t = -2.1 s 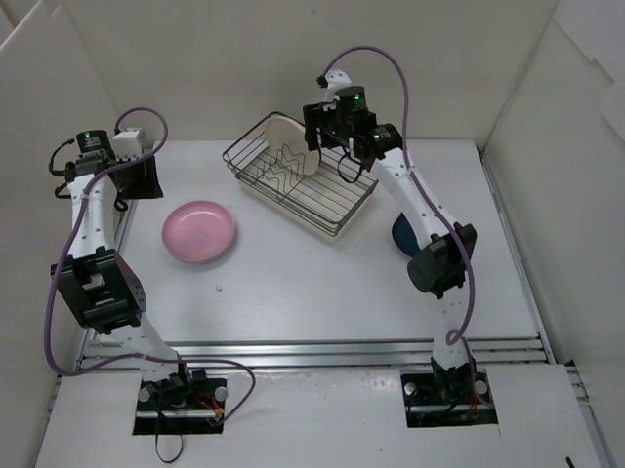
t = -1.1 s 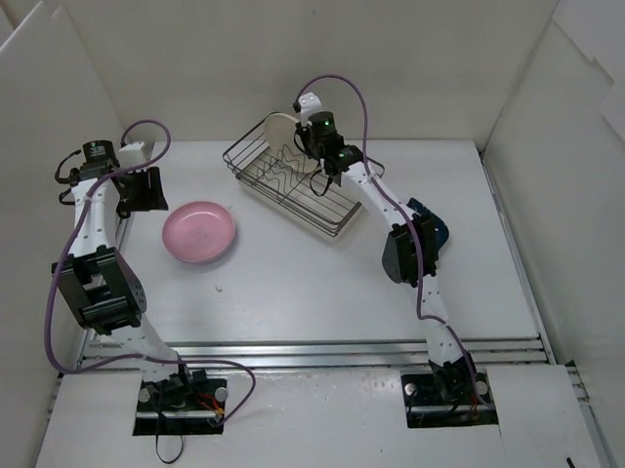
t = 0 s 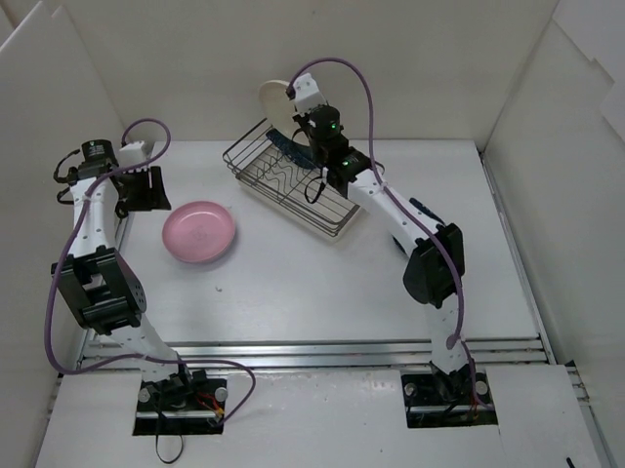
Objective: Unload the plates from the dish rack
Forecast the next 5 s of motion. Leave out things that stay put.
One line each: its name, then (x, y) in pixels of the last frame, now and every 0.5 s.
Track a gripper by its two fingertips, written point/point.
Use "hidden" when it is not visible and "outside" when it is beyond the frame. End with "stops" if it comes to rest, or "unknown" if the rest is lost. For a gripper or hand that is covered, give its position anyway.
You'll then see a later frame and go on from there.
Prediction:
cream round plate: (286, 112) (274, 104) (223, 183) (218, 190) (192, 203) (189, 224) (195, 229) stops
robot's left gripper: (154, 209)/(169, 208) (168, 179)/(192, 182) (166, 184)/(190, 185) (184, 191)/(184, 191) (154, 207)/(155, 207) (163, 235)/(164, 235) (165, 237)/(170, 235) (162, 235)/(168, 233) (148, 216)/(157, 214) (152, 224)/(161, 222) (152, 224)/(161, 222)
robot's right gripper: (317, 110)/(319, 109) (305, 111)/(307, 110) (254, 188)/(256, 188) (247, 195)/(249, 196) (249, 201)/(264, 200) (264, 193)/(280, 191) (267, 195)/(283, 193) (273, 192)/(290, 190) (316, 123)/(334, 121) (312, 150)/(325, 147) (310, 150)/(319, 148)

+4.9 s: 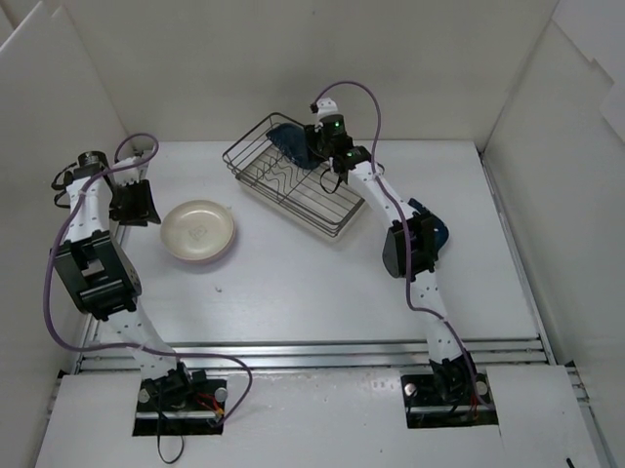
dark blue leaf-shaped plate: (295, 146) (295, 145) (304, 141) (312, 139) (316, 139) (311, 147) (338, 136) (394, 146) (426, 188) (425, 215) (421, 224)
robot's right gripper: (310, 147)/(321, 145) (313, 150)/(319, 148) (316, 143)/(319, 142) (326, 131)/(329, 130) (338, 135)/(341, 134) (331, 134)/(333, 134) (358, 137)/(360, 138) (414, 158)/(415, 160) (451, 214)/(451, 217) (439, 244)/(439, 246) (433, 249)/(433, 251)

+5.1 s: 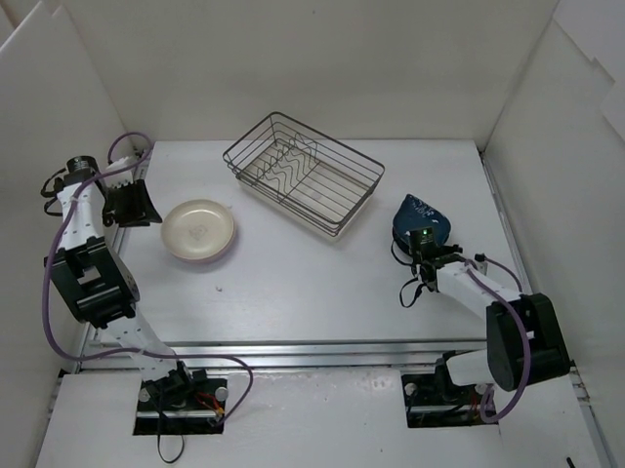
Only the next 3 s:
robot's left gripper: (153, 224)/(161, 222) (152, 224)/(161, 222) (152, 225)/(161, 222) (144, 225)/(154, 223) (123, 248)/(135, 247) (109, 288)/(123, 285) (109, 286)/(123, 283)
robot's right gripper: (433, 250)/(432, 252) (433, 254)/(433, 259) (435, 242)/(434, 265) (442, 223)/(465, 250) (520, 252)/(551, 281) (531, 258)/(564, 289) (539, 255)/(569, 289)

